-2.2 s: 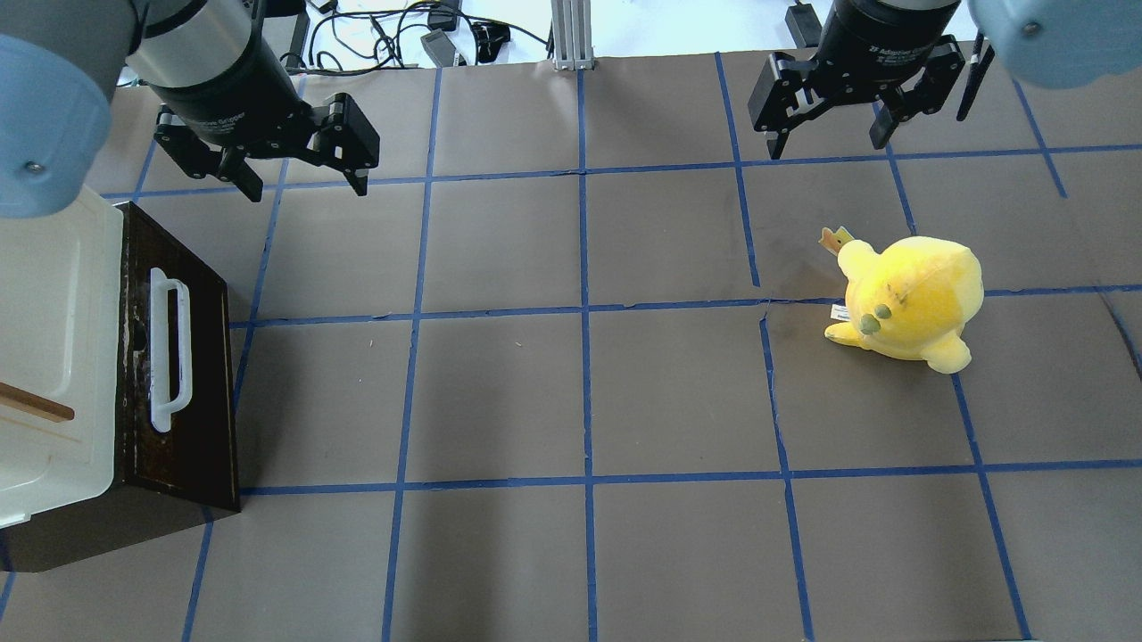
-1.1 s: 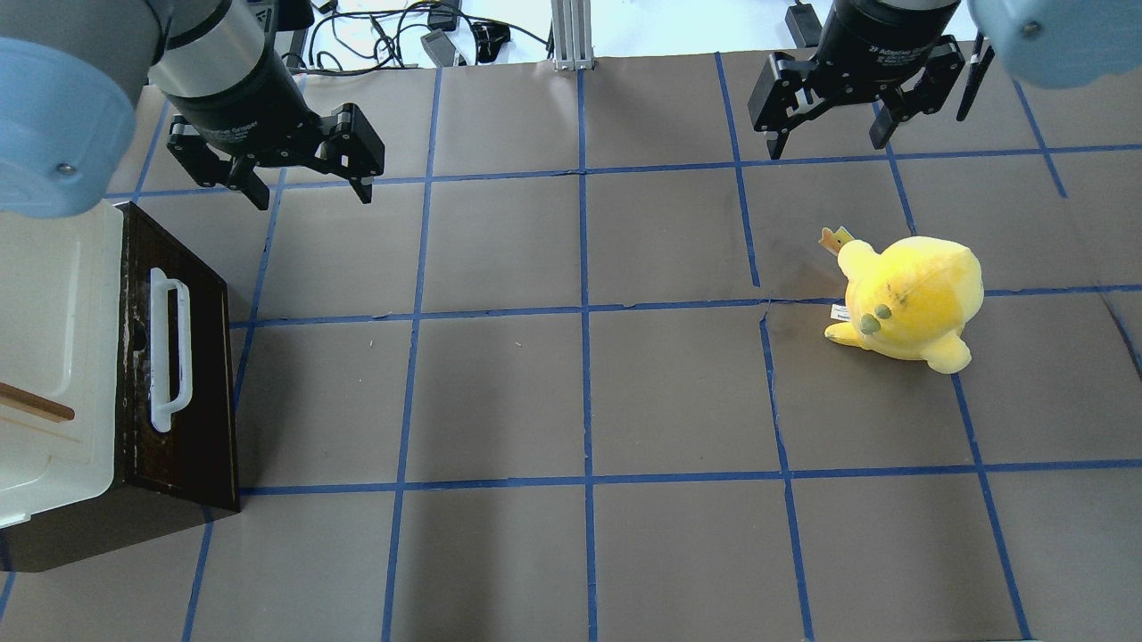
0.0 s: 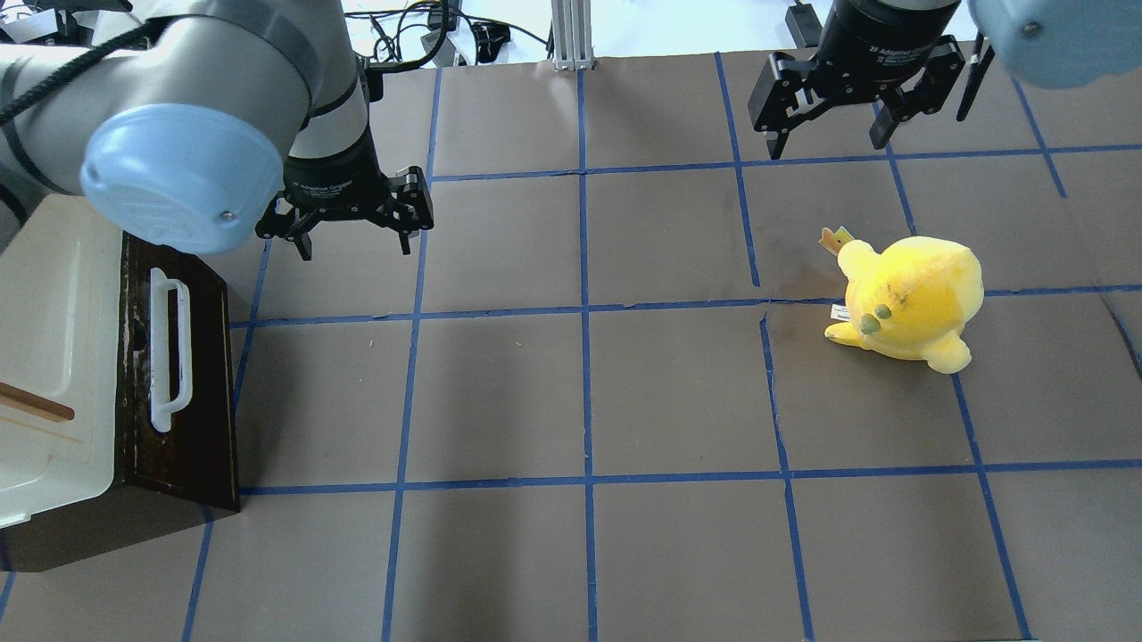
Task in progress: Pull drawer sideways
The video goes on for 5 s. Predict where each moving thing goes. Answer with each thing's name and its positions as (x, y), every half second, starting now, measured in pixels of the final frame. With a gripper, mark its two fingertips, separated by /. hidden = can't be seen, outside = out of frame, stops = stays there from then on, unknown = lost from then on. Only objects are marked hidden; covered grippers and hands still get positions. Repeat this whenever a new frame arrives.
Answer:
robot's left gripper: (313, 264)/(400, 258) (270, 272)/(353, 279) (240, 291)/(319, 309) (206, 301)/(283, 324) (186, 296)/(258, 325) (182, 301)/(248, 332) (168, 310)/(232, 343) (164, 315)/(224, 346) (152, 323)/(213, 354) (152, 323)/(208, 351) (157, 325)/(205, 348)

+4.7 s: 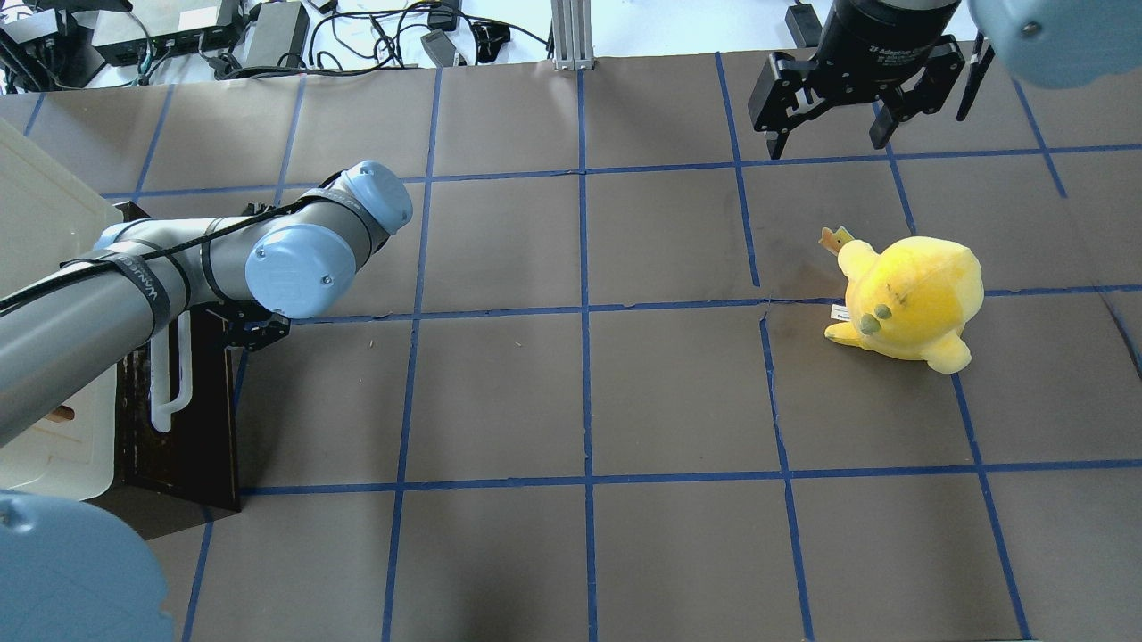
dark wooden drawer with white handle: (114, 358) (114, 358) (114, 358) (114, 358) (114, 358) (114, 358) (114, 358) (116, 356) (118, 353) (132, 353) (146, 353)
robot's left gripper: (154, 324)/(208, 350) (158, 326)/(203, 348) (159, 327)/(200, 347) (162, 330)/(197, 347) (164, 332)/(194, 346) (166, 333)/(191, 345) (169, 334)/(186, 343) (171, 333)/(188, 341) (174, 325)/(191, 333) (183, 323)/(199, 332) (201, 321)/(218, 330)

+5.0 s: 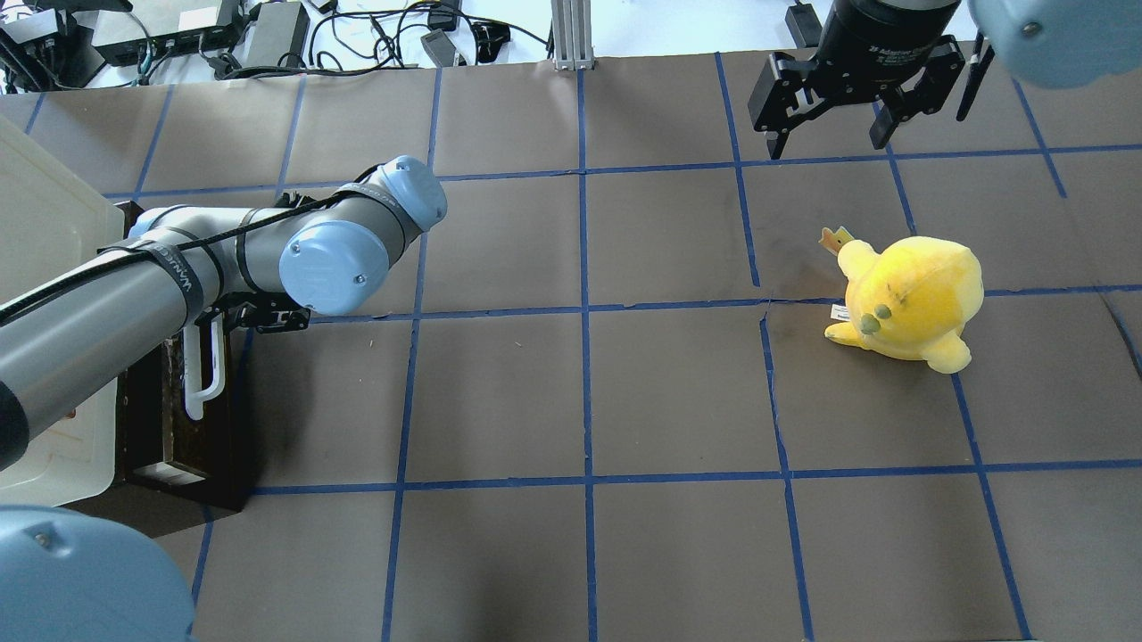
dark wooden drawer with white handle: (145, 353) (162, 353) (179, 352) (196, 351) stops
robot's left gripper: (201, 321)/(217, 330) (222, 314)/(238, 323) (244, 314)/(260, 323) (256, 314)/(272, 322) (261, 313)/(276, 322) (245, 296)/(295, 325) (264, 275)/(335, 304) (304, 248)/(389, 264) (300, 225)/(393, 221) (275, 230)/(369, 220) (272, 228)/(366, 219)

